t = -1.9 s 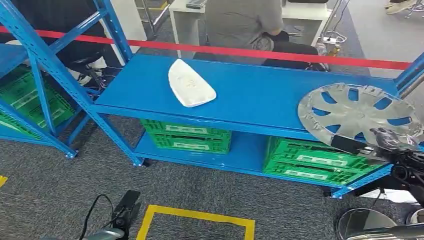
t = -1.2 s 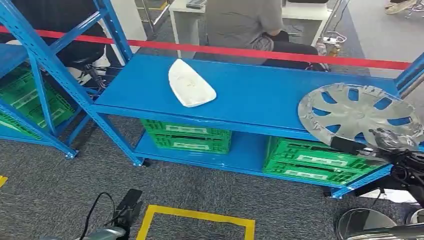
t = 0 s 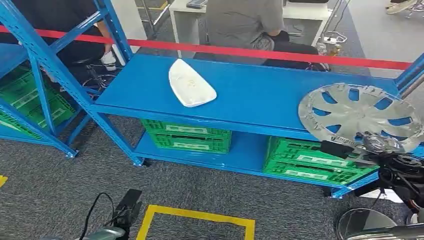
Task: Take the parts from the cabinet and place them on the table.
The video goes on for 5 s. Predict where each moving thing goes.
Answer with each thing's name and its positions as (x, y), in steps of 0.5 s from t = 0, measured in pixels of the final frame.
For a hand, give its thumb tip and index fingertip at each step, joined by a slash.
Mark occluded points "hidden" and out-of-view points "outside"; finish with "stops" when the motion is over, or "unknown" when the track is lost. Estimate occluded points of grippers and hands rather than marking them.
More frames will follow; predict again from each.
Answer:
silver hubcap: (361, 117) (362, 117) (363, 117) (363, 117) (366, 107) (376, 97) (374, 91) (373, 84) (370, 78) (365, 70) (359, 64)
left robot hand: (141, 202)/(131, 206) (140, 203)/(130, 207) (139, 203)/(129, 207) (139, 204)/(129, 208) (139, 204)/(129, 208) (142, 204)/(132, 208) (147, 204)/(135, 207) (152, 205)/(138, 206) (155, 205)/(140, 205) (150, 200)/(138, 204) (148, 199)/(138, 204)
right robot hand: (358, 133)/(357, 143) (362, 137)/(357, 140) (363, 136)/(357, 139) (363, 135)/(357, 138) (376, 117)/(366, 123) (416, 98)/(407, 90) outside outside outside outside outside

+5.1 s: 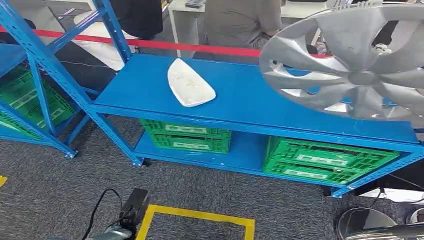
silver hubcap: (358, 62) (334, 62) (323, 60) (316, 70) (311, 76) (306, 81) (301, 85) (288, 83) (268, 84) (259, 83) (251, 91)
right robot hand: outside outside outside (421, 77)/(423, 61) (411, 80)/(415, 64) (400, 83)/(408, 67) (387, 85)/(397, 68) (364, 84)/(375, 65) (342, 84)/(353, 63) (328, 83)/(339, 63) (321, 86)/(332, 65)

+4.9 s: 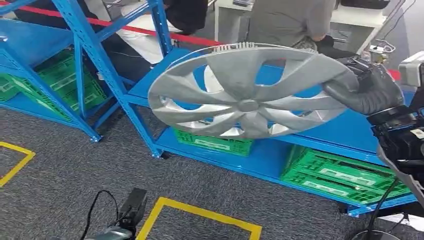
silver hubcap: (252, 91) (246, 88) (235, 93) (223, 94) (221, 91) (220, 92) (219, 95) (218, 98) (222, 97) stops
right robot hand: (323, 86)/(335, 65) (314, 86)/(324, 66) (302, 88)/(312, 67) (290, 86)/(299, 66) (288, 87)/(297, 66) (288, 88)/(296, 67) (286, 90)/(294, 69) (285, 92)/(292, 71) (287, 93)/(294, 73) stops

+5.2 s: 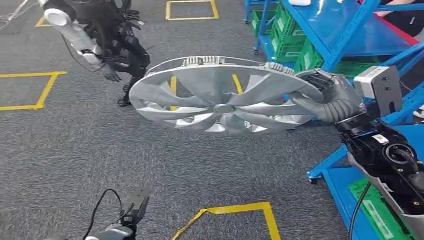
silver hubcap: (225, 97) (219, 107) (223, 112) (228, 117) (237, 113) (239, 115) (237, 113) (244, 118) (248, 121) stops
right robot hand: (290, 96)/(297, 77) (288, 105)/(293, 86) (292, 111)/(298, 92) (297, 117)/(303, 98) (309, 117)/(316, 97) (315, 116)/(323, 96) (317, 119)/(325, 97) (327, 123)/(334, 101) (330, 125)/(338, 103) stops

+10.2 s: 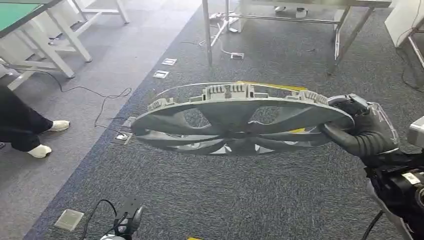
silver hubcap: (241, 123) (244, 126) (243, 125) (242, 123) (243, 122) (242, 124) (245, 124) (242, 123) (245, 122) (248, 121) (251, 121)
right robot hand: (321, 127)/(329, 103) (324, 127)/(332, 104) (323, 126)/(331, 103) (322, 125)/(330, 101) (323, 124)/(331, 101) (322, 124)/(330, 101) (324, 124)/(332, 101) (321, 123)/(329, 100) (325, 124)/(333, 101) (328, 123)/(337, 101) (331, 123)/(339, 100)

